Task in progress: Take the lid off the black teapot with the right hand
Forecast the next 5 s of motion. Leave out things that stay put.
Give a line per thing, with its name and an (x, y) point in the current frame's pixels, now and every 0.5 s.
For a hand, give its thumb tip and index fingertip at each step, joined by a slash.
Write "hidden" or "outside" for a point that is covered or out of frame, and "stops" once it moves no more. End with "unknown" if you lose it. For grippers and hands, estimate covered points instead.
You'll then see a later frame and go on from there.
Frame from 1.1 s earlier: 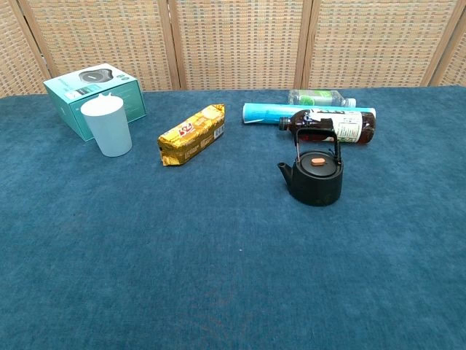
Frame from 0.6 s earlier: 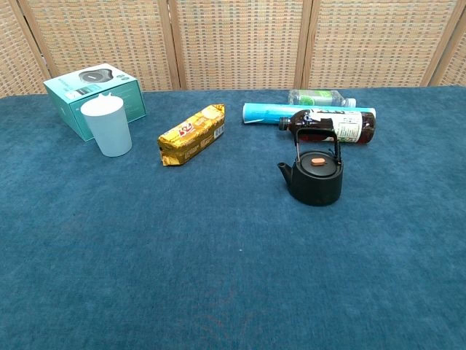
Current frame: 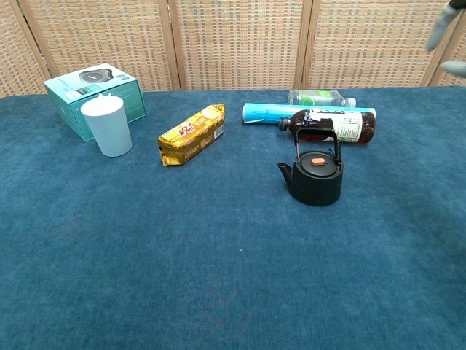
black teapot lid with orange knob: (318, 164) (318, 164) (318, 164) (318, 164) (318, 164) (319, 164) (320, 153) (326, 164) (343, 202) (363, 244) (369, 246)
five-fingered robot hand: (442, 66)/(430, 48) (364, 124)/(356, 115) (335, 148)/(328, 142) (323, 156)/(317, 150) (319, 162)/(314, 155) (321, 163)/(316, 159) (323, 151)/(318, 147) (333, 162)/(324, 156) (352, 199)/(329, 186) (375, 238)/(332, 217) (430, 180)/(363, 97)

